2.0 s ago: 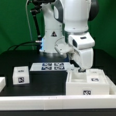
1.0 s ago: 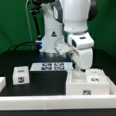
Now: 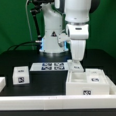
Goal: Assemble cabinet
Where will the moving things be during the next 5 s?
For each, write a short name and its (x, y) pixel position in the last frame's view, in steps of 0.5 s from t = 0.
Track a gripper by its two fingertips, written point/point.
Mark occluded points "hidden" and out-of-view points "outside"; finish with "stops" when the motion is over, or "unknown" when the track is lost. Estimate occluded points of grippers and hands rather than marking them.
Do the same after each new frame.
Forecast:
white cabinet door panel: (75, 66) (74, 66) (73, 63) (73, 62) (73, 61) (73, 61) (73, 61) (74, 62) (75, 62) (77, 61) (77, 62)
gripper: (74, 61)/(74, 60) (73, 60)/(73, 60) (72, 57)/(72, 56) (73, 54)/(73, 53) (73, 54)/(73, 53) (73, 54)/(73, 54) (72, 55)/(73, 54) (73, 56)/(73, 55) (75, 55)/(75, 54) (76, 55)/(76, 54) (77, 56)/(77, 55)

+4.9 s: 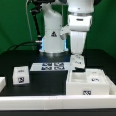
white cabinet door panel: (78, 62) (77, 62) (75, 62) (77, 63) (77, 64) (77, 65) (77, 65) (76, 65) (77, 66) (76, 66) (75, 67)
gripper: (77, 56)/(77, 55) (76, 56)/(76, 55) (74, 57)/(74, 56) (76, 57)/(76, 56) (76, 58)/(76, 57) (76, 59)/(76, 58) (76, 59)/(76, 58) (76, 59)/(76, 59) (76, 60)/(76, 59) (75, 60)/(75, 60) (73, 61)/(73, 61)

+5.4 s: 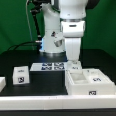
white cabinet door panel: (74, 67) (75, 68) (75, 68) (76, 69) (77, 71) (79, 75) (81, 78) (82, 78) stops
white cabinet body: (88, 83) (88, 83) (89, 83) (89, 83) (89, 83) (90, 83) stops
gripper: (73, 62)/(73, 61) (73, 62)/(73, 61) (73, 63)/(73, 63) (74, 64)/(73, 63) (75, 66)/(75, 65) (78, 69)/(78, 68) (79, 72)/(79, 71) (79, 73)/(79, 72) (80, 73)/(78, 67) (77, 61)/(76, 53) (74, 60)/(77, 54)

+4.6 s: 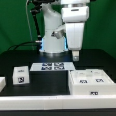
gripper: (75, 59)/(76, 52) (73, 60)/(77, 54) (69, 60)/(81, 55) (70, 61)/(90, 57) (71, 62)/(93, 60) (74, 63)/(96, 63) (73, 67)/(94, 65) (72, 75)/(94, 74) (72, 76)/(94, 74) (73, 80)/(94, 79) (72, 81)/(93, 79)

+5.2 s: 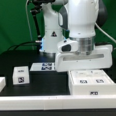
white cabinet door panel: (82, 78) (82, 78) (80, 77) (80, 75) (79, 74) (79, 72) (79, 70) (79, 70) (79, 72) (80, 75) (80, 78)
white cabinet body: (91, 84) (91, 83) (90, 82) (89, 81) (88, 79) (89, 76) (88, 74) (87, 72) (86, 73) (87, 74) (88, 75)
gripper: (74, 81)/(93, 80) (81, 81)/(86, 80) (83, 80)/(84, 80) (83, 75)/(83, 75) (82, 69)/(82, 69) (83, 65)/(83, 65) (81, 58)/(81, 58) (81, 53)/(81, 53) (80, 51)/(80, 51) (81, 49)/(81, 49) (71, 51)/(90, 49)

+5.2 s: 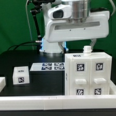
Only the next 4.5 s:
gripper: (66, 53)/(88, 51) (56, 56)/(78, 54) (48, 58)/(69, 55) (16, 60)/(37, 57) (15, 60)/(36, 57) (9, 66)/(30, 62) (9, 70)/(30, 67) (11, 74)/(31, 70) (14, 75)/(28, 72) (14, 75)/(28, 72)

